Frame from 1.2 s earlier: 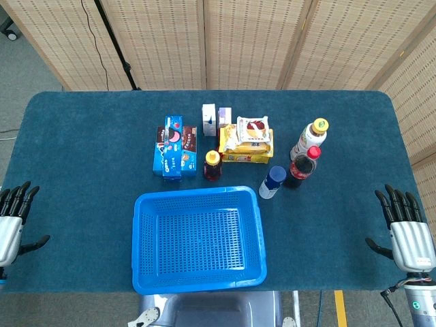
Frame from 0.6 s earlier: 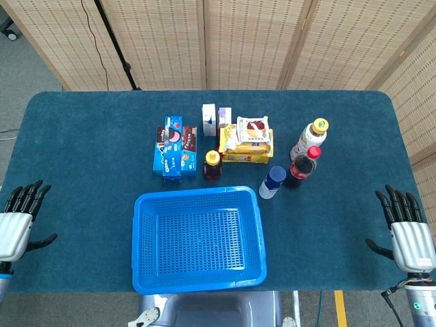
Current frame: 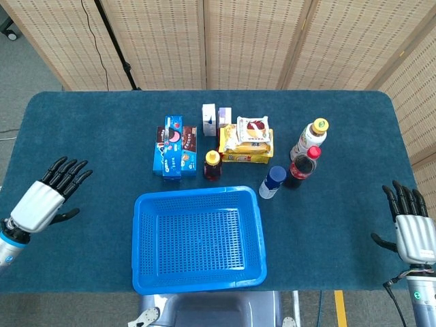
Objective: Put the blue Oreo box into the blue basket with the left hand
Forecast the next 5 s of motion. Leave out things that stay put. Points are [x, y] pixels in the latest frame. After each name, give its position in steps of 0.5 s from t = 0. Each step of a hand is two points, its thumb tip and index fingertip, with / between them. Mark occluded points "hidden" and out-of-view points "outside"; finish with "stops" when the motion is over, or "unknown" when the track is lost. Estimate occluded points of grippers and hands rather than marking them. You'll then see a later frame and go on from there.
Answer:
blue Oreo box: [173, 148] [173, 148] [173, 148] [175, 147] [176, 144] [175, 138] [183, 170] [195, 219] [201, 237] stops
left robot hand: [79, 210]/[92, 171] [115, 183]/[142, 154] [145, 176]/[178, 149] [163, 170]/[194, 146] [170, 164]/[194, 147] [166, 159]/[188, 148] [170, 188]/[192, 183] [177, 236]/[197, 237] [181, 258]/[202, 258] [182, 256]/[211, 248] [161, 237]/[188, 207]
right robot hand: [372, 234]/[383, 186] [375, 231]/[389, 183] [381, 230]/[396, 182] [386, 230]/[402, 183] [384, 229]/[401, 182] [382, 229]/[397, 182] [378, 230]/[392, 183] [378, 230]/[392, 183] [380, 230]/[395, 184] [379, 231]/[392, 184] [375, 232]/[387, 185]

